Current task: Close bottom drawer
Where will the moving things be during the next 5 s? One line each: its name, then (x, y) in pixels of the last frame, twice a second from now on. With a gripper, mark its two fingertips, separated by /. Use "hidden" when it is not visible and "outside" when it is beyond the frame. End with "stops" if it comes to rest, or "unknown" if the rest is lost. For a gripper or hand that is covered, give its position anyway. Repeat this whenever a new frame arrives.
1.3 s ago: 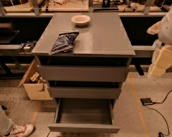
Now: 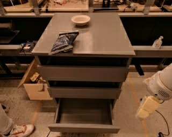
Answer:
robot gripper with yellow fingers: (136, 116)/(141, 120) (132, 123)/(136, 126) (127, 129)/(131, 132) outside outside outside outside outside outside outside outside

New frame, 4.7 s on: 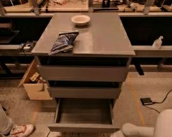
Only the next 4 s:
gray bottom drawer: (84, 116) (84, 116) (84, 114) (84, 112) (84, 110) (84, 107) (84, 104) (84, 102) (84, 100)
robot gripper with yellow fingers: outside outside (99, 134)/(100, 135) (97, 130)/(98, 132) (95, 125)/(96, 127) (92, 119)/(93, 121) (91, 112)/(92, 114) (89, 108)/(90, 111) (88, 105)/(89, 107)

